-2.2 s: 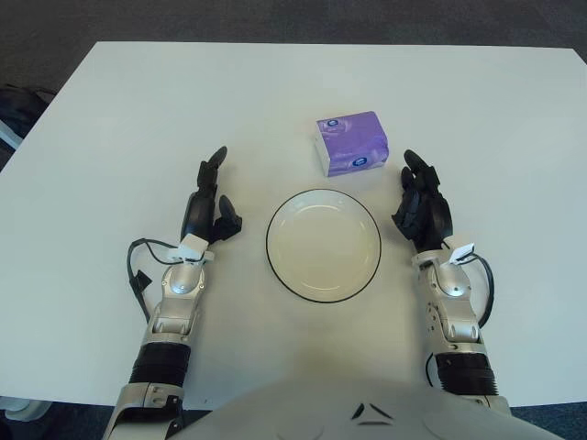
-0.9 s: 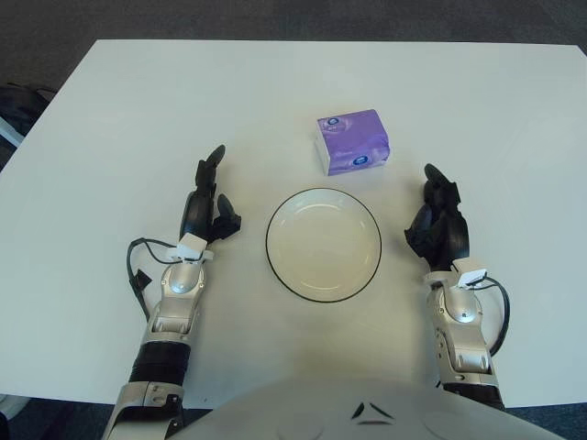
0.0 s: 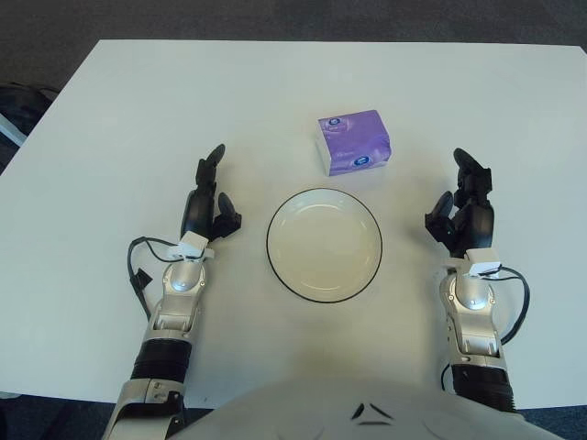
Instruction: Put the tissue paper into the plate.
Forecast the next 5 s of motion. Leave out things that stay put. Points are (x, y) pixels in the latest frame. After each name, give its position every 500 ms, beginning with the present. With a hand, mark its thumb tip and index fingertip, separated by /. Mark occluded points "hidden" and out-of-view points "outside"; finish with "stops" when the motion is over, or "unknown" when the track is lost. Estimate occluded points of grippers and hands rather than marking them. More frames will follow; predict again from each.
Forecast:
right robot hand: (449, 192)/(457, 149) (442, 129)/(465, 96) (435, 65)/(474, 43) (423, 23)/(468, 4) (391, 70)/(405, 25) (359, 117)/(342, 47) (347, 140)/(318, 62) (349, 146)/(320, 74) (351, 153)/(321, 85) (355, 158)/(325, 94) (360, 163)/(329, 102)

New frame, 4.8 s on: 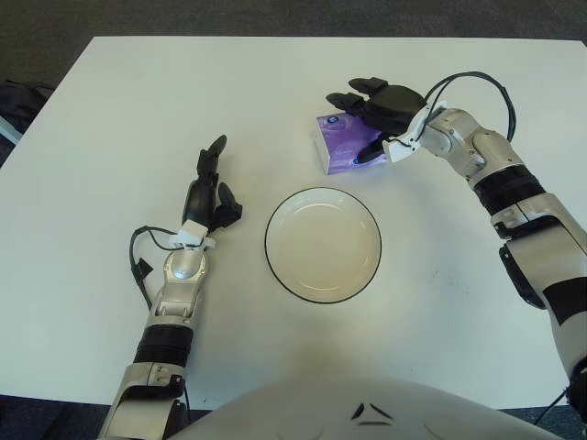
purple tissue pack: (351, 144) (351, 144) (350, 143) (348, 142) (344, 139) (343, 140) (345, 142) (349, 145) (356, 133) (360, 92) (348, 90)
right robot hand: (358, 160)/(327, 98) (364, 166)/(332, 107) (363, 169)/(332, 111) (359, 171)/(331, 112) (348, 169)/(327, 108) (340, 170)/(328, 113) (338, 170)/(331, 118) (342, 170)/(334, 121) (350, 159)/(342, 109) (353, 124)/(350, 62) (345, 127)/(338, 55)

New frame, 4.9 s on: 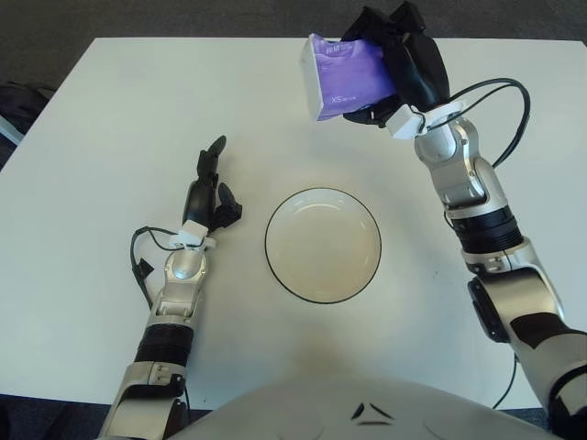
purple tissue pack: (349, 77) (340, 142) (331, 207) (325, 245) (324, 243) (324, 241) stops
left robot hand: (222, 183)/(225, 137) (222, 184)/(225, 137) (221, 185)/(226, 138) (222, 186)/(228, 138) (225, 186)/(230, 138) (226, 186)/(230, 136) (227, 185)/(227, 132) (227, 184)/(224, 129) (224, 180)/(219, 126) (221, 177)/(213, 123) (220, 180)/(213, 129)
right robot hand: (344, 115)/(341, 41) (350, 174)/(324, 111) (356, 232)/(307, 180) (359, 266)/(297, 221) (357, 264)/(295, 219) (354, 260)/(290, 205) (350, 255)/(283, 183) (348, 244)/(282, 158) (351, 208)/(302, 118) (353, 172)/(322, 79) (372, 155)/(357, 84)

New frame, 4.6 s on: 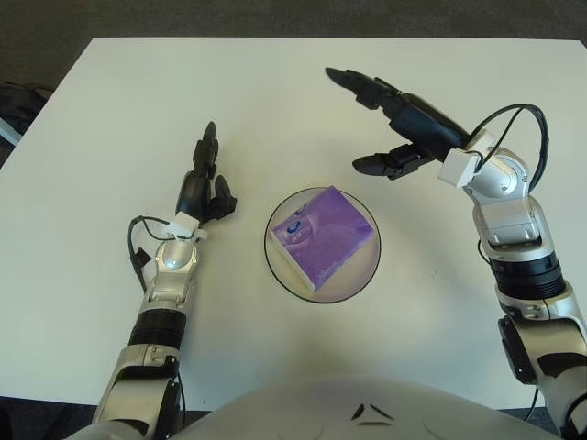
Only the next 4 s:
left robot hand: (220, 176)/(212, 123) (220, 181)/(213, 130) (220, 187)/(215, 137) (220, 187)/(216, 137) (220, 188)/(217, 138) stops
right robot hand: (354, 165)/(327, 71) (377, 153)/(365, 87) (400, 141)/(403, 104) (399, 159)/(393, 123) (409, 175)/(402, 140) (409, 182)/(401, 147) (408, 188)/(401, 153) stops

